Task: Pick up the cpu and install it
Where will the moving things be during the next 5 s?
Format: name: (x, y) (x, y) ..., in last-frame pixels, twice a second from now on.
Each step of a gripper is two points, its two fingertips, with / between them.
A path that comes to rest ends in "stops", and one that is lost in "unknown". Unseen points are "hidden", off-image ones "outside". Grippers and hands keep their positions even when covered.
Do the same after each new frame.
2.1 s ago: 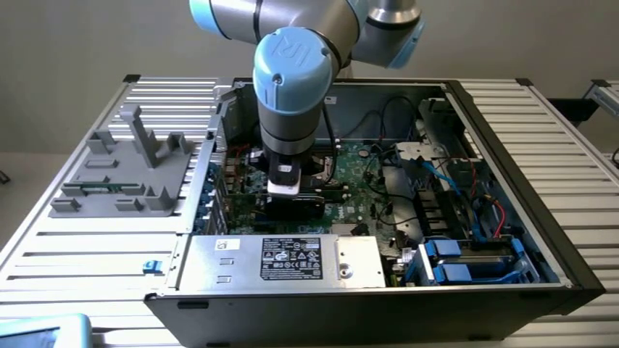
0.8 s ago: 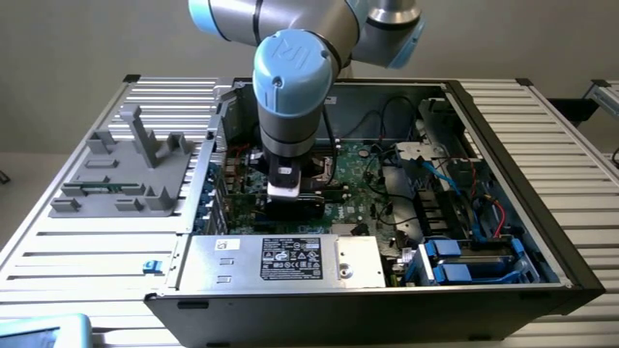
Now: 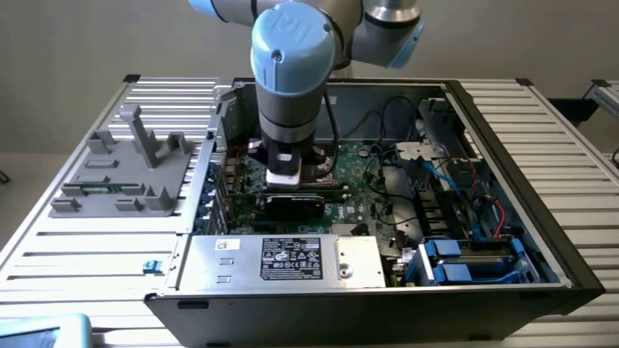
gripper: (286, 172)/(286, 172) (287, 164)/(287, 164) (288, 155)/(289, 155) (288, 159)/(289, 159) (290, 158)/(291, 158) (294, 150)/(294, 151) (298, 145)/(298, 145) (300, 143)/(301, 144) (304, 142)/(305, 142) stops

